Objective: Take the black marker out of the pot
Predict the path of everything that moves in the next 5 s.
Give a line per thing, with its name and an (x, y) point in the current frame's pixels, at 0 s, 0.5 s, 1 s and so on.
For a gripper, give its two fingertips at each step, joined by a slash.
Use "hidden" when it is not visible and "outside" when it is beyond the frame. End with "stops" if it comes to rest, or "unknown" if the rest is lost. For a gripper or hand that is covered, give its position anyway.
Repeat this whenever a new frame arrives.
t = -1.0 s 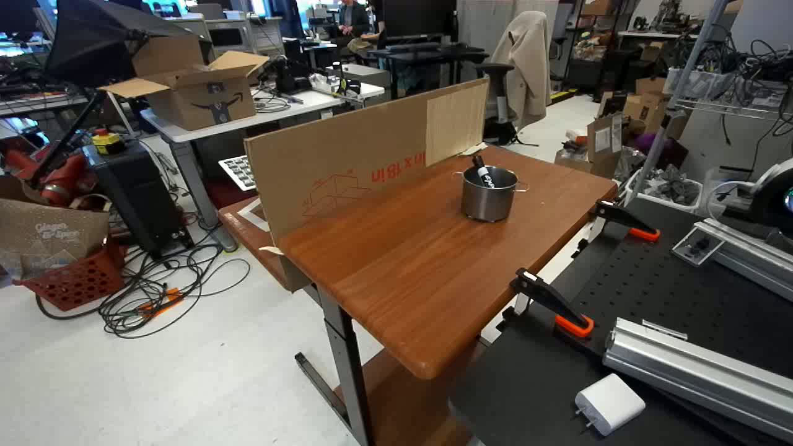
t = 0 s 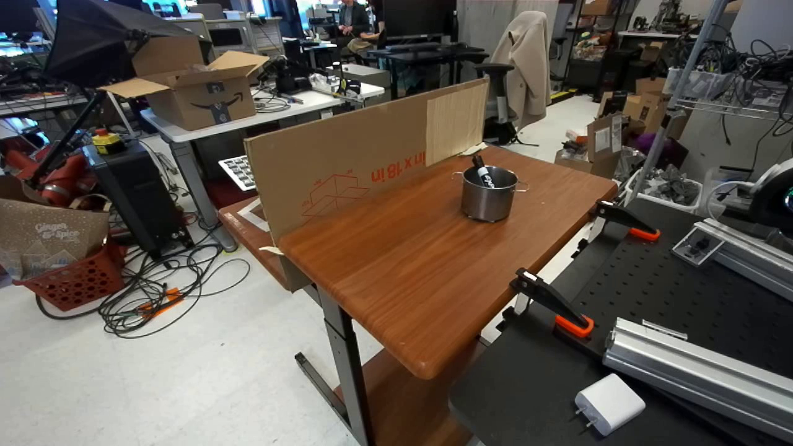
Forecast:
black and white marker: (486, 178) (486, 178) (486, 178) (486, 178) (486, 178) (486, 178) (485, 178) (482, 178) (485, 153) (501, 122) (515, 124)
gripper: outside (550, 12)/outside (524, 65)/(469, 57) (508, 109)/(461, 110) (504, 137)/(461, 141) (499, 153)/(457, 158) (484, 165)/(463, 168) (477, 164)/(468, 165) (474, 138)/(465, 139) (499, 84)/(490, 84) (519, 114)/(510, 113)

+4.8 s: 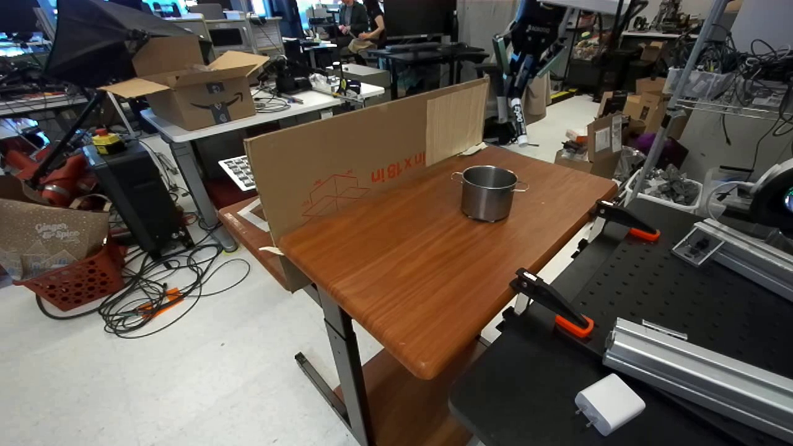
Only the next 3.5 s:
black and white marker: (518, 118) (509, 133) (501, 148) (493, 163) (491, 168) stops
gripper: (516, 97)/(508, 96) (513, 129)/(505, 128) (501, 143)/(493, 141) (497, 162)/(489, 160) (496, 168)/(489, 165) (500, 169)/(478, 162) (508, 169)/(472, 158) (512, 148)/(475, 136)

